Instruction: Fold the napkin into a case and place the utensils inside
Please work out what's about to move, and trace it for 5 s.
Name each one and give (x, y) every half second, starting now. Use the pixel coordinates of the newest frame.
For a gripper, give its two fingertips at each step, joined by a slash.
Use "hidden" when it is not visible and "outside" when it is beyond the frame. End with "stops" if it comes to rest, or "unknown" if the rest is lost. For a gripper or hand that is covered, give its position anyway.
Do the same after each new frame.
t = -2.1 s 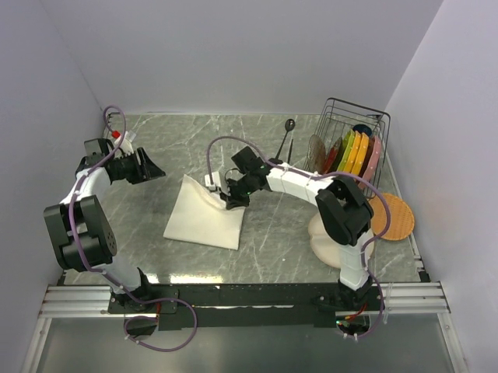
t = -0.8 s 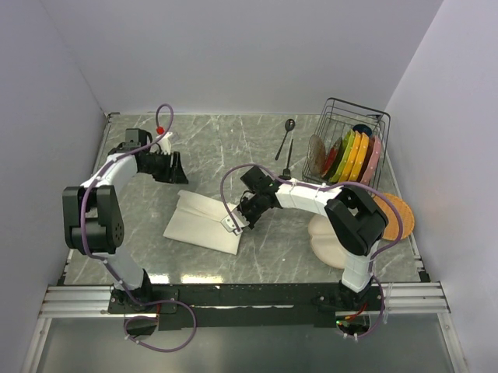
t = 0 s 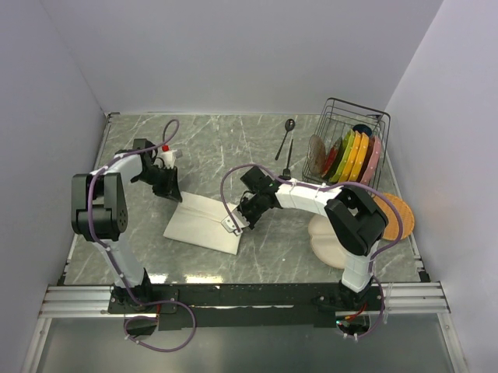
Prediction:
white cloth napkin: (205, 222) (207, 220) (209, 219) (211, 218) (212, 218) (212, 218) (213, 218) (214, 220) (216, 220) stops
robot's left gripper: (181, 200)/(182, 200) (180, 205)/(180, 205) (179, 203)/(182, 203) (181, 202)/(189, 202) (183, 207)/(190, 209) (182, 221)/(189, 224) (180, 222)/(186, 224) (179, 196)/(186, 199) (190, 201)/(194, 202) (189, 209)/(190, 209) (189, 209)/(190, 209)
robot's right gripper: (235, 222)/(235, 222) (236, 214)/(236, 214) (239, 212)/(239, 212) (241, 210)/(241, 210) (241, 210)/(241, 210) (242, 210)/(242, 210) (246, 211)/(246, 211) (249, 216)/(249, 216) (249, 214)/(249, 214) (250, 209)/(249, 209) (259, 209)/(247, 194)

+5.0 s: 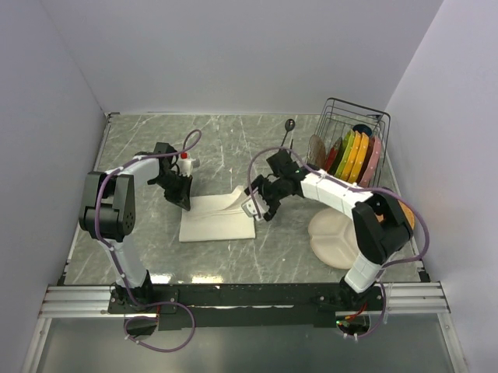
robot's right gripper: (258, 207)/(247, 192) (233, 158)/(237, 149) (241, 181)/(246, 176) (243, 193)/(247, 189) (245, 201)/(250, 196) (246, 195)/(246, 195) (241, 187)/(246, 184) (241, 188)/(248, 183) (245, 194)/(250, 190) (249, 197)/(249, 197) (254, 209)/(254, 209)

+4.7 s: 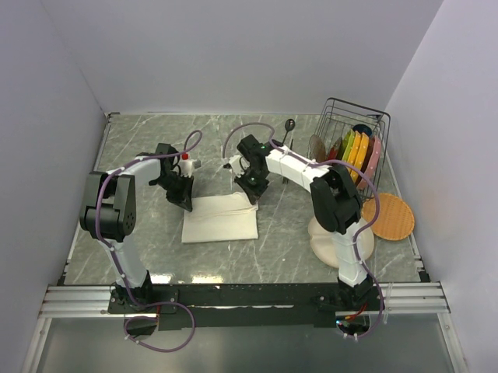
robot's left gripper: (192, 210)/(192, 210) (185, 206)/(190, 205) (212, 190)/(214, 190) (192, 200)/(193, 199) (144, 142)/(165, 143) (199, 191)/(206, 179) (229, 182)/(229, 181) (238, 188)/(238, 188) stops
robot's right gripper: (252, 204)/(252, 204) (254, 209)/(254, 209) (253, 209)/(253, 209) (244, 199)/(244, 199) (244, 199)/(244, 199) (245, 201)/(245, 201) (245, 202)/(245, 202) (245, 202)/(245, 202) (244, 193)/(248, 191) (239, 189)/(241, 189) (242, 201)/(244, 201)

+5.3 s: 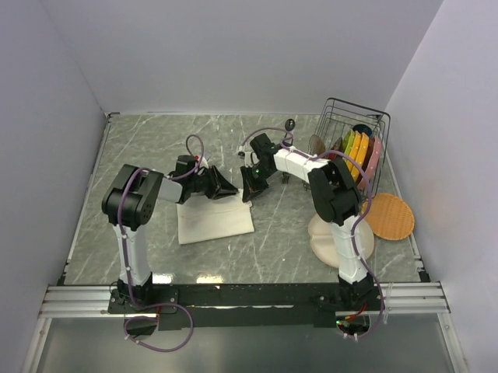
robot's left gripper: (235, 192)/(237, 190) (220, 201)/(224, 195) (196, 208)/(199, 200) (207, 180)/(207, 180) (235, 189)/(236, 189) (227, 181)/(233, 188) (240, 234)/(242, 246) (241, 228)/(241, 229) (237, 213)/(237, 213) (230, 201)/(231, 202) (221, 198)/(227, 201)

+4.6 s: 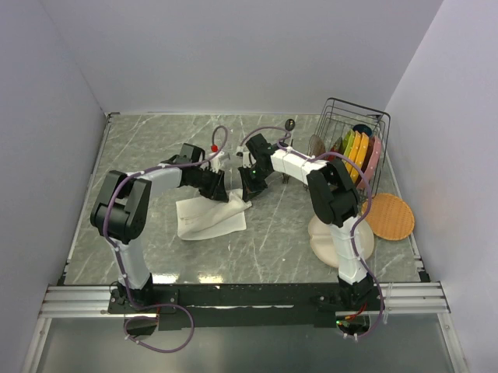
robot's left gripper: (226, 199)/(229, 201) (223, 202)/(229, 208) (236, 223)/(239, 235) (238, 221)/(238, 221) (234, 203)/(234, 203) (230, 199)/(230, 199) (229, 200)/(229, 200) (228, 201)/(228, 201) (228, 201)/(228, 201) (227, 201)/(227, 201) (224, 198)/(227, 197)
robot's right gripper: (245, 201)/(245, 201) (245, 201)/(245, 201) (245, 201)/(245, 201) (245, 201)/(245, 201) (245, 201)/(245, 201) (244, 201)/(244, 201) (241, 201)/(245, 201) (241, 197)/(247, 195) (231, 200)/(239, 195) stops

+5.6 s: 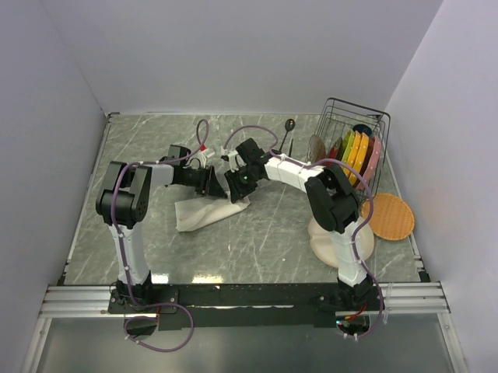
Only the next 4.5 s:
robot's left gripper: (224, 196)/(228, 196) (227, 195)/(231, 197) (230, 198)/(231, 198) (231, 197)/(231, 197) (230, 199)/(230, 199) (230, 201)/(230, 201) (229, 205)/(229, 205) stops
robot's right gripper: (233, 201)/(237, 199) (233, 201)/(237, 199) (233, 201)/(237, 199) (236, 192)/(241, 191) (241, 190)/(241, 190) (237, 199)/(237, 199) (235, 199)/(236, 199) (237, 197)/(237, 197) (234, 202)/(237, 200) (236, 199)/(236, 199)

